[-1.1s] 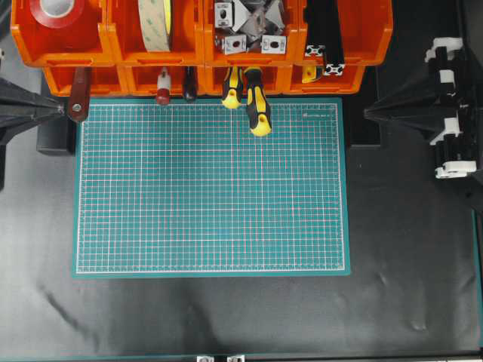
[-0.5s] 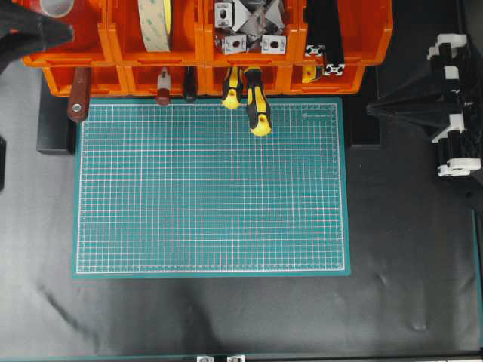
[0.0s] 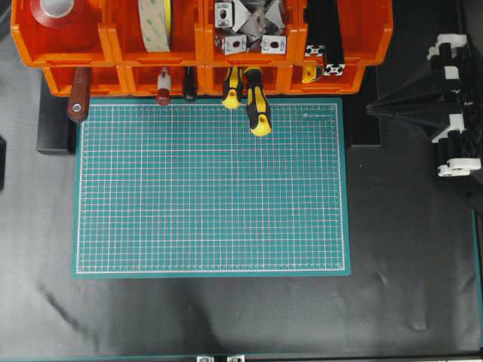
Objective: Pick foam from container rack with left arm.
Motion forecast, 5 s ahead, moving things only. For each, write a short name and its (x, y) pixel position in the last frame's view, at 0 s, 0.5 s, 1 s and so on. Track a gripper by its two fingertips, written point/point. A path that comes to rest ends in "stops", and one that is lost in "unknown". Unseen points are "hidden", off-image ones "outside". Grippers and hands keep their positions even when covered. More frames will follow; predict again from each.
foam tape roll: (155, 9) (155, 9) (155, 9) (155, 9) (153, 8) (148, 4) (152, 28) (199, 169) (202, 214) (197, 196) (201, 202)
left gripper: outside outside outside outside outside outside outside (178, 186)/(182, 224) (192, 229)/(195, 255) (192, 211)/(198, 232) (193, 210)/(198, 234)
right gripper: (368, 107)/(368, 112) (368, 107)/(368, 112) (369, 112)/(369, 116) (371, 116)/(371, 121) (372, 119)/(372, 124) (372, 119)/(372, 124) (373, 119)/(373, 123) (377, 117)/(377, 121) (385, 113)/(385, 118) stops

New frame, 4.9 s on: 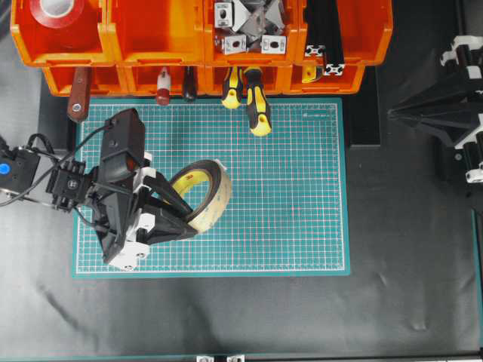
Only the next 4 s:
foam tape roll: (197, 196) (219, 234) (247, 254) (253, 257) stops
left gripper: (192, 211)/(198, 232) (196, 206)/(197, 242) (196, 200)/(196, 241) (172, 188)/(160, 241) (90, 140)/(64, 202) (46, 101)/(27, 163) (38, 90)/(25, 150) (39, 91)/(25, 150) (36, 95)/(22, 154)

